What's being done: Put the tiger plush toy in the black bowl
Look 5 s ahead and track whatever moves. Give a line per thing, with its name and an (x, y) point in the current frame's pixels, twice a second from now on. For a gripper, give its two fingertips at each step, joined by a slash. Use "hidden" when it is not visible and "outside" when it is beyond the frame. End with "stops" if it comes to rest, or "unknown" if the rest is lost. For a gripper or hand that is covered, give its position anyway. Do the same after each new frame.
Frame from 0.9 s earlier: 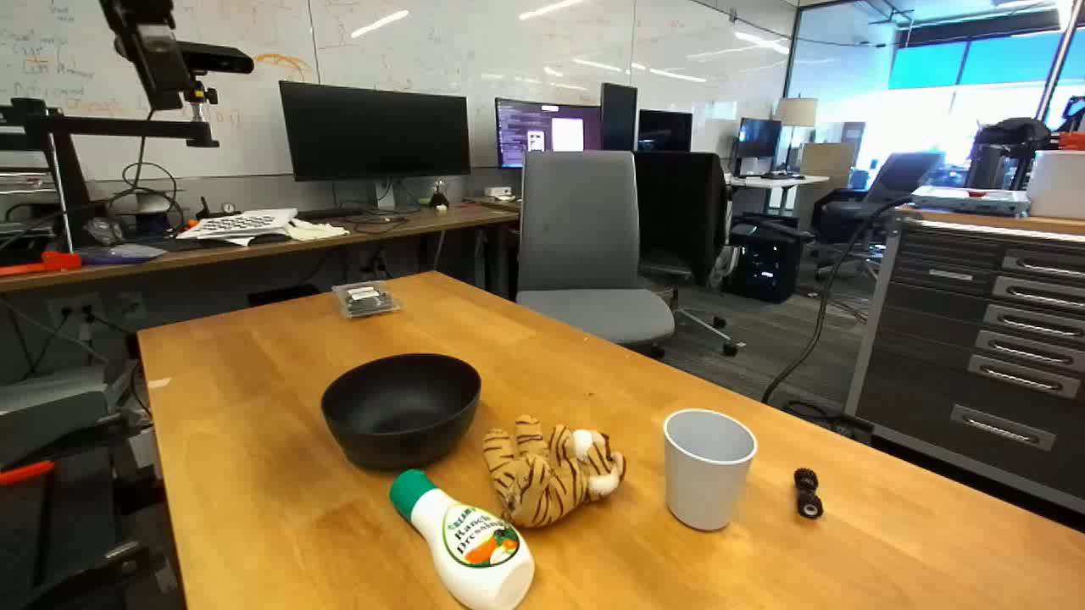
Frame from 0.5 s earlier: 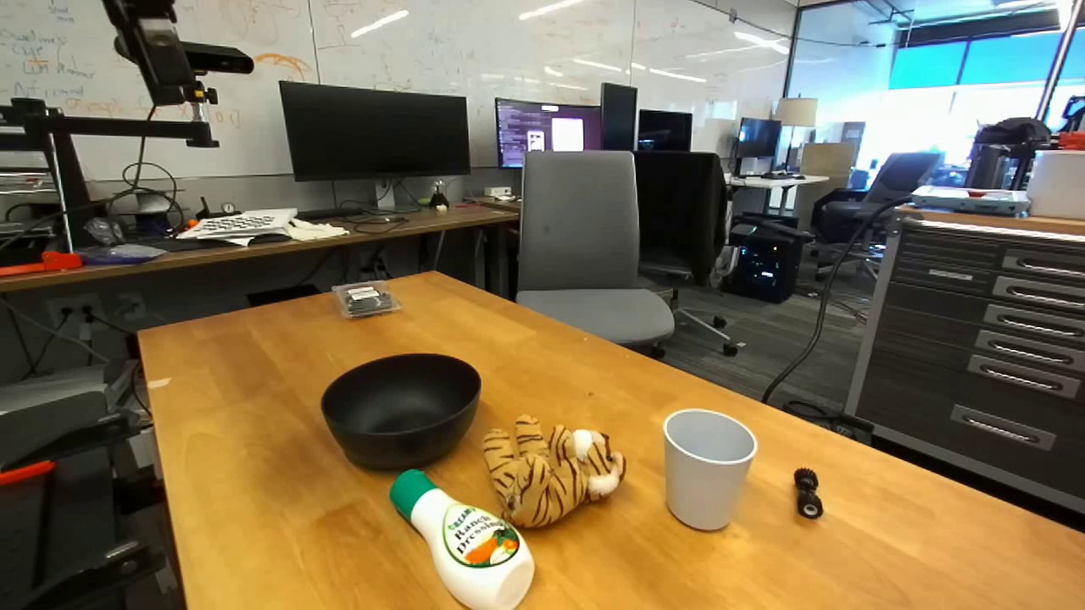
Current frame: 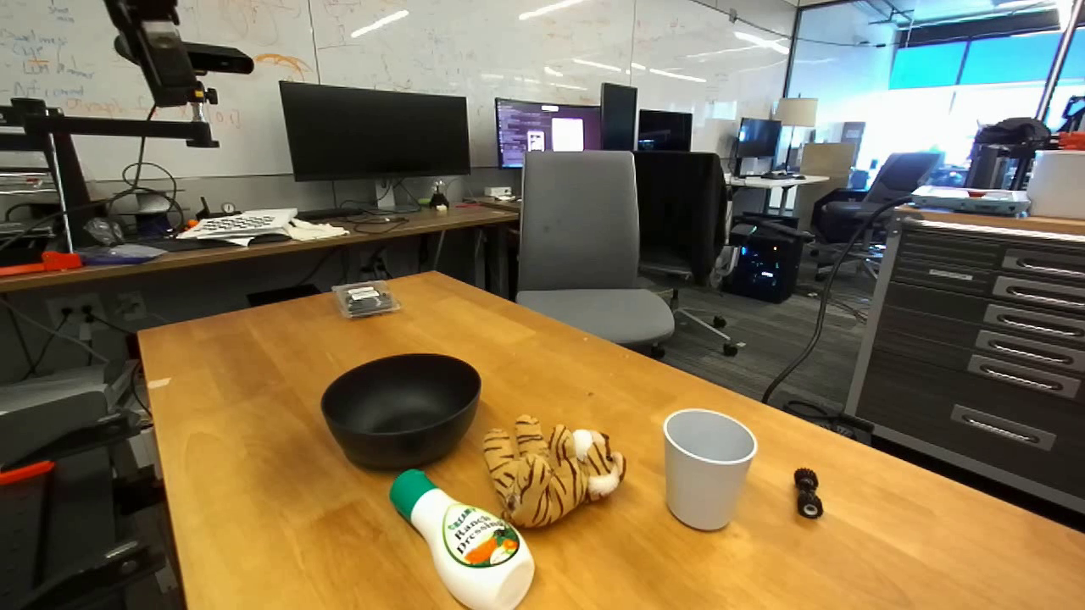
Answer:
gripper: (182, 85)/(175, 105) (312, 75)/(302, 89) (436, 114)/(427, 124) (510, 175)/(496, 181) (523, 251)/(508, 241) (527, 350)/(515, 319) (530, 443)/(520, 394) (521, 485)/(510, 429) (519, 490)/(506, 438) (523, 471)/(517, 447) (526, 456)/(526, 454)

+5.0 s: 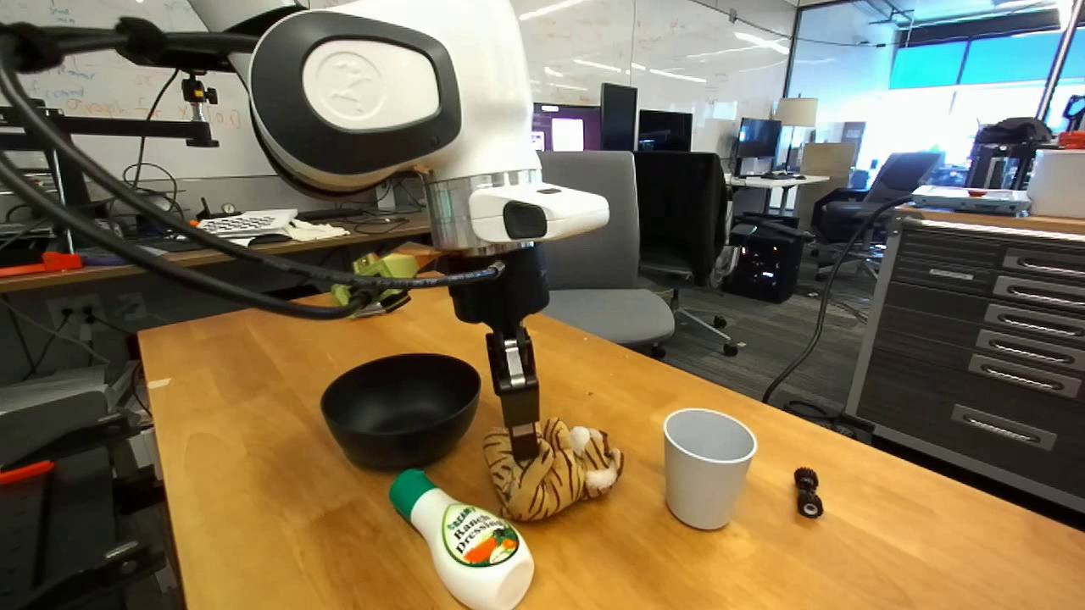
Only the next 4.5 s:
tiger plush toy: (548, 468) (555, 439) (549, 350) (476, 285) (400, 303) (374, 360) (376, 395) (380, 399) stops
gripper: (526, 456)/(526, 454) (534, 423)/(533, 421) (556, 302)/(555, 301) (459, 242)/(458, 241) (386, 256)/(385, 255) (367, 313)/(366, 312) (378, 358)/(377, 356) (386, 373)/(379, 366) (405, 364)/(380, 343) (436, 307)/(403, 290)

